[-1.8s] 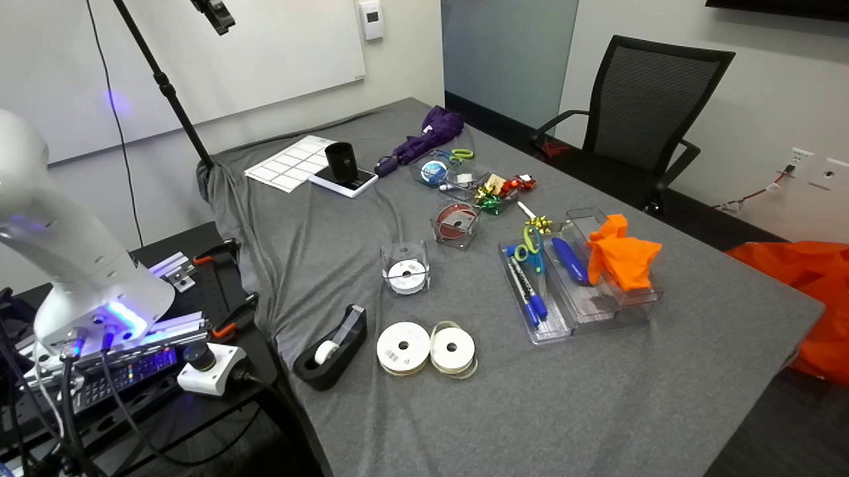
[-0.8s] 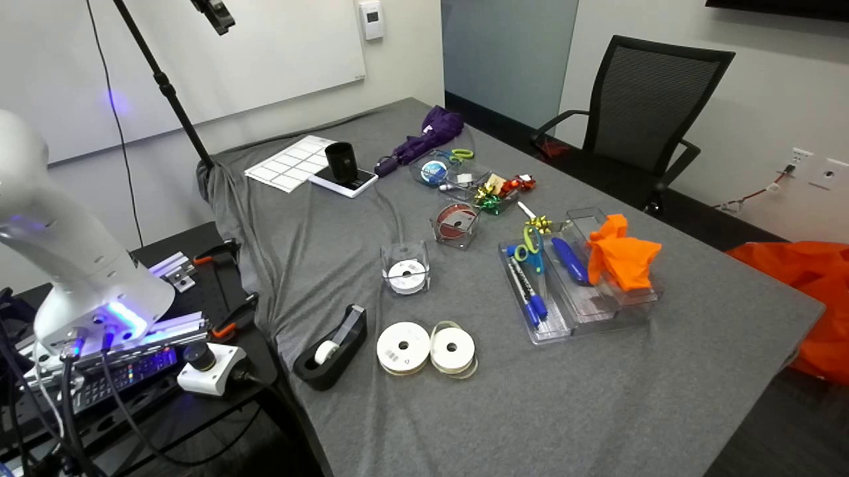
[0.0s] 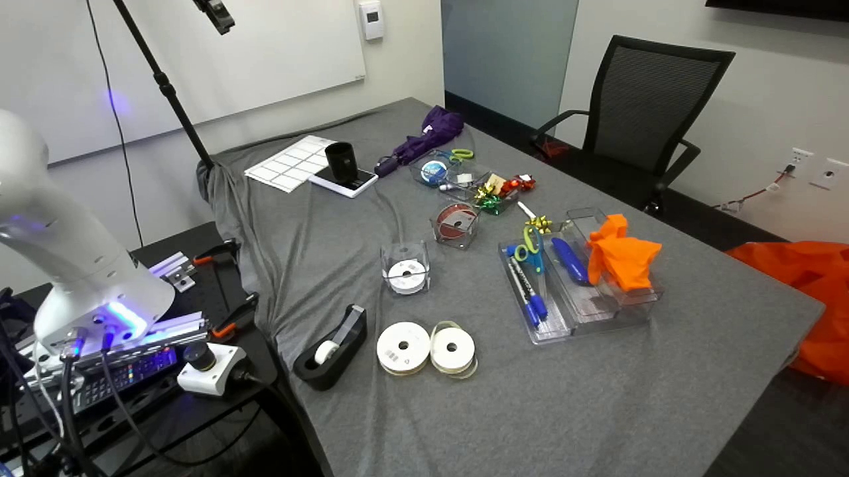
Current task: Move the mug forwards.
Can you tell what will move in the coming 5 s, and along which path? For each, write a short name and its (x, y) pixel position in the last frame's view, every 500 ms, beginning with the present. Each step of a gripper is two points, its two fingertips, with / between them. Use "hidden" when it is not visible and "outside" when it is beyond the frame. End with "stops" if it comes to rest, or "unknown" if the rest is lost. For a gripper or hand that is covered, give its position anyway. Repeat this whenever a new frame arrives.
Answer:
gripper: (229, 25)/(225, 31) (259, 49)/(263, 39) (298, 78)/(310, 57) (317, 88)/(335, 65) (319, 96)/(339, 74) (329, 129)/(353, 111) (339, 141)/(365, 128) (342, 144)/(367, 131) (340, 162)/(366, 151) (339, 177)/(365, 168) (339, 179)/(364, 172)

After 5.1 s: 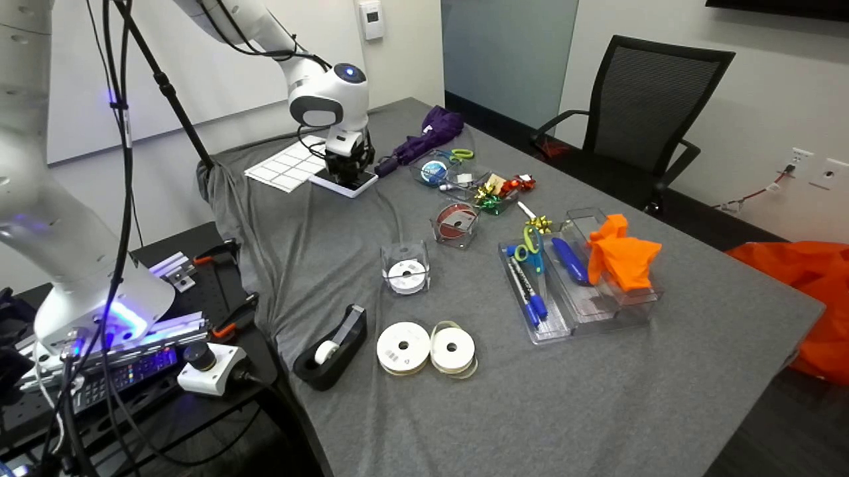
black mug: (342, 163) (341, 162) (330, 172) (318, 183) (306, 193) (313, 204) (314, 209) (322, 225) (322, 251) (323, 264) (324, 269)
gripper: (339, 180)/(360, 174) (345, 180)/(352, 178) (342, 183)/(347, 181) (329, 192)/(333, 189) (328, 206)/(331, 203) (340, 216)/(342, 213) (341, 217)/(342, 215) (351, 232)/(350, 228) (350, 257)/(348, 253) (349, 271)/(345, 264) (359, 270)/(345, 252)

